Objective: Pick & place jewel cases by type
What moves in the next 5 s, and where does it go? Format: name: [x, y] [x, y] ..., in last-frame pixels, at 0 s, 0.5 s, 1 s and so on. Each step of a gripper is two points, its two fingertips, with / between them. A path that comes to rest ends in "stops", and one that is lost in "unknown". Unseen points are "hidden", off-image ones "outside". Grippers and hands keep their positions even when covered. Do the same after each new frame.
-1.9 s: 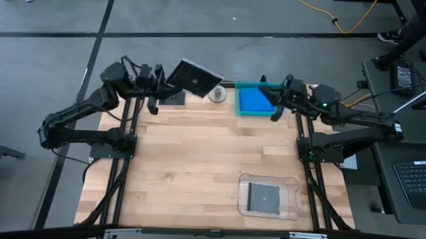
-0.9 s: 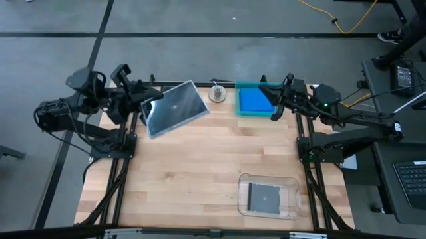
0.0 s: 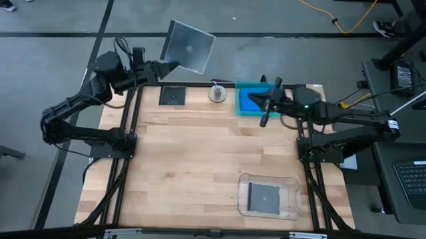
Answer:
black jewel case: [188, 47] [190, 44] [206, 48] [221, 54] [225, 58] [232, 59] [245, 101] [259, 161] [261, 188] [262, 193] [264, 194]
robot's left gripper: [179, 64]/[179, 64] [181, 59]/[182, 59] [195, 61]/[196, 62] [209, 66]/[210, 67] [215, 72]/[215, 73] [213, 71]/[213, 73] [181, 47]/[181, 52] [169, 46]/[170, 51] [171, 50]/[172, 54] [172, 51]/[174, 56] [175, 56]/[176, 60]
robot's right gripper: [248, 95]/[248, 94] [241, 98]/[243, 93] [242, 82]/[244, 74] [239, 72]/[238, 64] [239, 68]/[239, 64] [242, 64]/[242, 63] [257, 84]/[257, 83] [270, 159]/[271, 159] [268, 186]/[269, 186] [270, 190]/[271, 190] [270, 190]/[272, 190]

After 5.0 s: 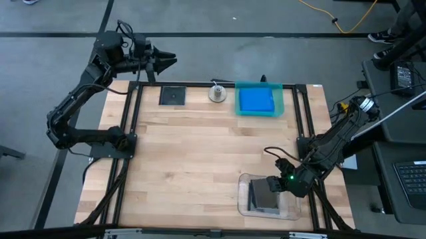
black jewel case: [172, 96] [172, 96] [172, 96] [180, 107] [187, 119] [193, 131] [196, 135] [196, 135] [197, 135] [199, 135] [201, 134]
robot's left gripper: [175, 56]/[176, 60] [176, 57]/[177, 62] [177, 82]/[179, 85] [170, 92]/[170, 92] [177, 106]/[177, 106] [196, 136]/[196, 136] [193, 121]/[193, 121] [179, 138]/[181, 138] [179, 143]/[187, 142] [185, 142]/[193, 140] [186, 141]/[193, 139]
robot's right gripper: [270, 190]/[272, 190] [288, 201]/[293, 200] [271, 129]/[275, 128] [247, 119]/[247, 119] [239, 111]/[240, 111] [243, 113]/[243, 113] [231, 119]/[231, 119] [214, 124]/[214, 124] stops

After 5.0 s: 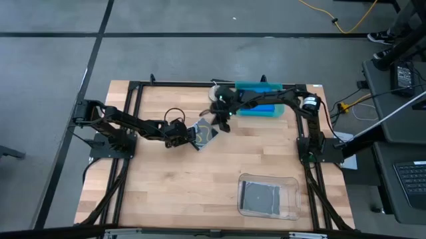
black jewel case: [201, 134] [201, 134] [203, 131] [204, 129] [205, 127] [205, 123] [205, 121] [204, 120] [203, 123] stops
robot's left gripper: [186, 141]/[193, 139] [186, 141]/[193, 139] [188, 137]/[195, 134] [188, 135]/[195, 132] [193, 124]/[199, 121] [206, 118]/[209, 117] [205, 118]/[208, 117] [209, 114]/[211, 112] [204, 118]/[207, 117] [180, 125]/[186, 125] [186, 128]/[191, 127]

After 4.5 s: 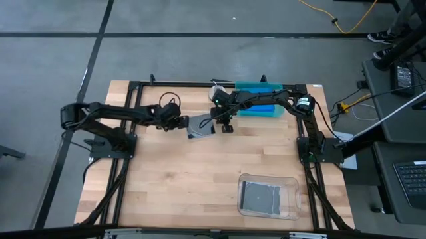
black jewel case: [201, 126] [203, 125] [205, 125] [208, 126] [213, 131] [219, 135] [218, 137] [219, 136] [220, 138] stops
teal plastic bin: [260, 99] [260, 99] [260, 99] [260, 99] [260, 99] [260, 99] [260, 101] [257, 101] [255, 101] [254, 104] [253, 105]
blue case: [256, 100] [256, 100] [256, 100] [256, 100] [256, 100] [256, 100] [258, 104] [256, 105] [255, 105] [255, 108] [254, 110]
robot's left gripper: [180, 125]/[186, 125] [186, 128]/[191, 127] [192, 126]/[197, 124] [193, 125]/[198, 123] [196, 125]/[200, 123] [196, 127]/[201, 125] [196, 134]/[201, 133] [207, 137]/[212, 136] [207, 139]/[211, 139] [206, 144]/[211, 143] [204, 147]/[209, 147]
robot's right gripper: [217, 123]/[217, 123] [217, 123]/[217, 123] [218, 123]/[218, 122] [217, 127]/[217, 127] [213, 135]/[213, 134] [217, 125]/[217, 125] [232, 134]/[232, 134] [232, 132]/[232, 132] [233, 132]/[233, 132] [233, 136]/[233, 136] [235, 137]/[235, 137]

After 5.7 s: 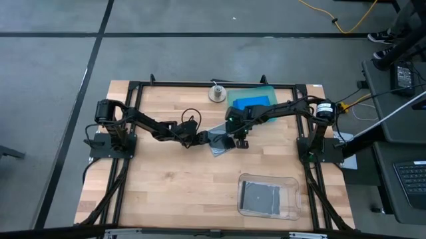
black jewel case: [220, 140] [218, 139] [219, 136] [220, 135] [222, 135] [224, 134] [226, 135] [227, 135] [223, 138] [217, 141] [210, 145]
teal plastic bin: [253, 106] [254, 107] [258, 111] [258, 112] [257, 112] [258, 112] stops
robot's left gripper: [204, 143]/[208, 142] [203, 139]/[208, 138] [209, 131]/[214, 131] [214, 128]/[218, 127] [213, 129]/[217, 128] [216, 128]/[220, 127] [217, 129]/[222, 130] [219, 131]/[224, 131] [219, 130]/[224, 131] [212, 132]/[216, 134] [206, 137]/[210, 140]
robot's right gripper: [233, 140]/[233, 140] [231, 141]/[231, 141] [231, 141]/[231, 141] [232, 142]/[232, 141] [233, 142]/[233, 141] [232, 141]/[232, 140] [232, 139]/[232, 139] [230, 138]/[230, 138] [227, 138]/[227, 138] [215, 142]/[215, 142] [217, 144]/[217, 144]

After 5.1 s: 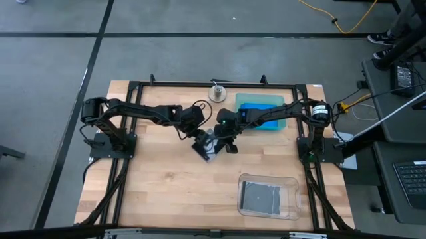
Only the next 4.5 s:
black jewel case: [209, 145] [209, 145] [210, 143] [208, 144] [208, 144] [208, 141] [207, 138] [203, 136] [187, 122] [178, 114]
robot's left gripper: [204, 137]/[207, 140] [192, 152]/[196, 154] [193, 142]/[197, 144] [192, 139]/[196, 140] [194, 144]/[199, 145] [197, 137]/[201, 137] [203, 137]/[206, 137] [203, 136]/[203, 136] [183, 122]/[183, 122] [166, 109]/[166, 110]
robot's right gripper: [218, 144]/[218, 144] [222, 135]/[222, 135] [223, 139]/[223, 138] [223, 143]/[223, 142] [222, 143]/[222, 142] [222, 143]/[222, 143] [220, 142]/[220, 141] [217, 140]/[217, 139] [211, 116]/[211, 116] [236, 102]/[236, 102]

